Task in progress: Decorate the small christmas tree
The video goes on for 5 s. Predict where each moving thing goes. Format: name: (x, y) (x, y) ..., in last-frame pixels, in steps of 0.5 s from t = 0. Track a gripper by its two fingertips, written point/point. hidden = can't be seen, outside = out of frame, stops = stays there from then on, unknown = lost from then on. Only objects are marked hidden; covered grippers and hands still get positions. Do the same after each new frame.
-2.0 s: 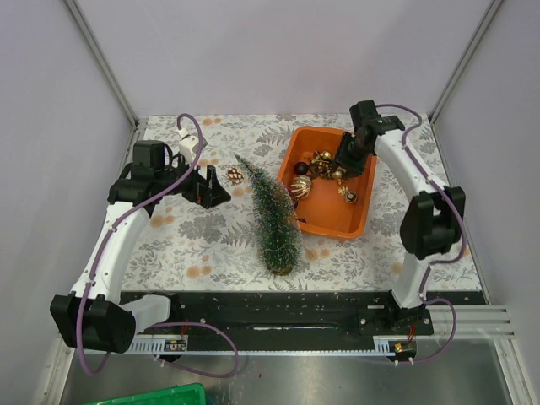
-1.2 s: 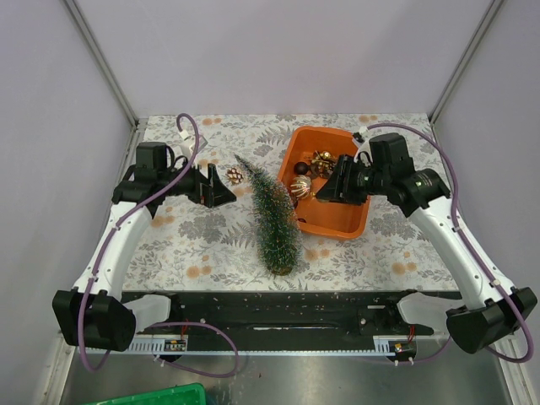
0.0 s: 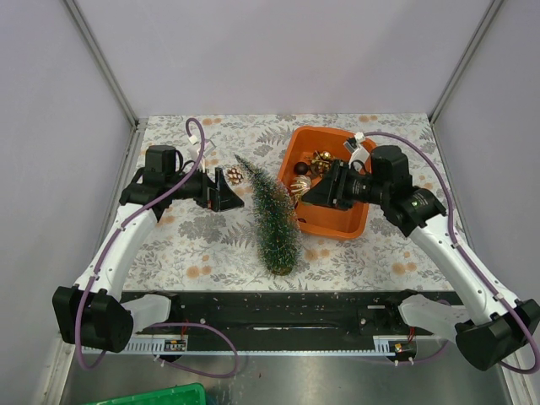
small gold ball ornament: (310, 200) (308, 204) (306, 204) (305, 207) (305, 212) stops
robot's right gripper: (303, 198)/(310, 200) (302, 203)/(309, 206) (300, 203)/(307, 205) (298, 207)/(305, 210) (300, 212)/(308, 215) (300, 213)/(308, 216) (299, 214)/(310, 217) (306, 217)/(321, 219) (333, 167)/(352, 175) (335, 169)/(352, 175) (331, 162)/(347, 170)

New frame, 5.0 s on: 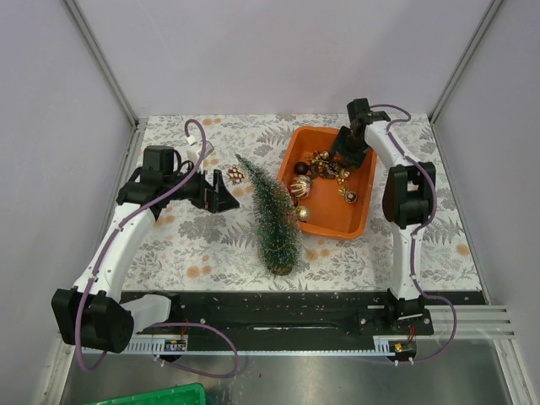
small gold ball ornament: (344, 174) (345, 175) (345, 175) (345, 175) (350, 175) (350, 175) hidden hidden (356, 179) (362, 180) (364, 180)
brown and gold leafy sprig: (325, 165) (328, 165) (330, 165) (330, 165) (335, 166) (335, 166) (336, 166) (337, 167) (339, 168) (345, 169) (347, 169)
orange plastic bin: (327, 182) (330, 183) (330, 183) (330, 183) (333, 184) (333, 184) (334, 185) (335, 185) (337, 185) (341, 186) (343, 187)
robot's right gripper: (331, 162)/(346, 170) (334, 175)/(349, 184) (344, 160)/(360, 169) (346, 165)/(361, 171) (361, 168)/(376, 173) (358, 171)/(367, 174) (345, 181)/(365, 186) (343, 179)/(364, 184) (352, 178)/(374, 182) (365, 180)/(385, 183) (364, 182)/(385, 184)

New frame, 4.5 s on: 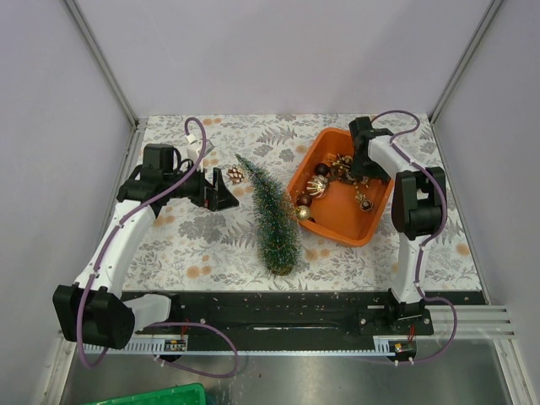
small gold ball ornament: (363, 180) (364, 181) (365, 181) (367, 182) (368, 182) (377, 182) hidden (375, 174) (357, 168) (334, 177) (321, 179)
robot's right gripper: (364, 180)/(385, 183) (364, 182)/(386, 184) (365, 177)/(391, 178) (360, 180)/(387, 182) (361, 183)/(381, 187) (366, 183)/(383, 188) (364, 186)/(375, 189) (369, 172)/(380, 176) (351, 163)/(360, 169) (329, 175)/(335, 180) (312, 177)/(317, 181)

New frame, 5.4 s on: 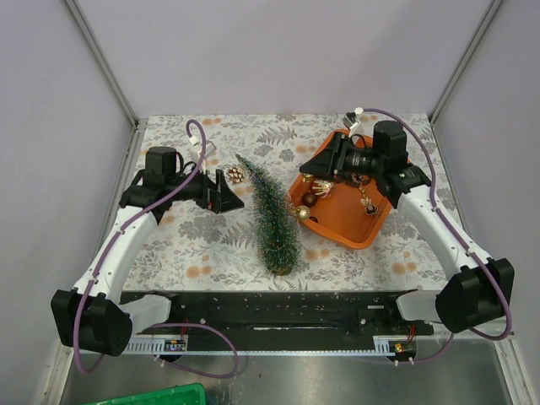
small gold ball ornament: (307, 174) (305, 177) (316, 174) (314, 179) (311, 193) (310, 197) (309, 201) (312, 215) (329, 275) (326, 328) (297, 337)
robot's right gripper: (300, 169)/(305, 173) (297, 172)/(302, 175) (310, 176)/(315, 176) (308, 183)/(310, 181) (307, 196)/(308, 195) (305, 199)/(305, 198) (304, 204)/(304, 203) (302, 205)/(302, 205) (300, 209)/(302, 208) (307, 201)/(314, 200) (342, 171)/(351, 176)

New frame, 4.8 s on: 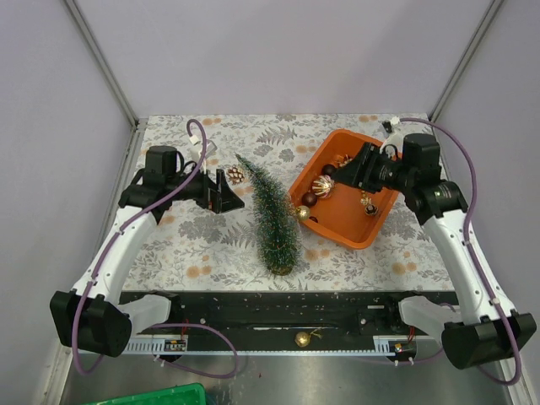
small gold ball ornament: (302, 339) (288, 334) (282, 332) stops
brown and gold leafy sprig: (354, 171) (354, 171) (354, 171) (354, 171) (354, 171) (354, 172) (354, 172) (354, 174) (354, 180) (354, 188) (353, 191)
robot's right gripper: (332, 176)/(342, 179) (348, 166)/(361, 173) (355, 173)/(368, 177) (362, 178)/(373, 181) (360, 174)/(372, 178) (359, 173)/(374, 179) (336, 178)/(350, 181) (344, 178)/(355, 181) (351, 191)/(354, 192) (348, 198)/(359, 200) (354, 203)/(354, 203)

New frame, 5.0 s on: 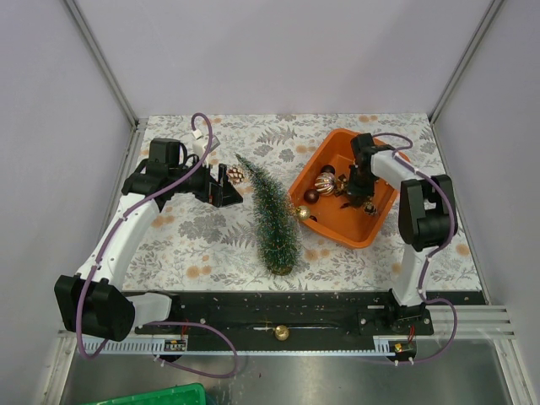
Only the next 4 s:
brown and gold leafy sprig: (353, 191) (363, 121) (321, 138) (295, 150) (285, 176) (276, 203) (278, 228) (281, 234) (281, 234)
robot's left gripper: (225, 190)/(242, 198) (224, 190)/(242, 198) (222, 188)/(240, 197) (220, 186)/(239, 196) (221, 187)/(239, 197) (222, 187)/(239, 197) (223, 187)/(241, 197) (223, 187)/(240, 197) (207, 187)/(227, 196)
robot's right gripper: (354, 203)/(354, 203) (363, 114)/(363, 114) (328, 118)/(328, 118) (292, 137)/(292, 137) (280, 189)/(280, 189) (272, 201)/(273, 201) (257, 223)/(268, 216) (254, 220)/(267, 210) (268, 183)/(296, 164)

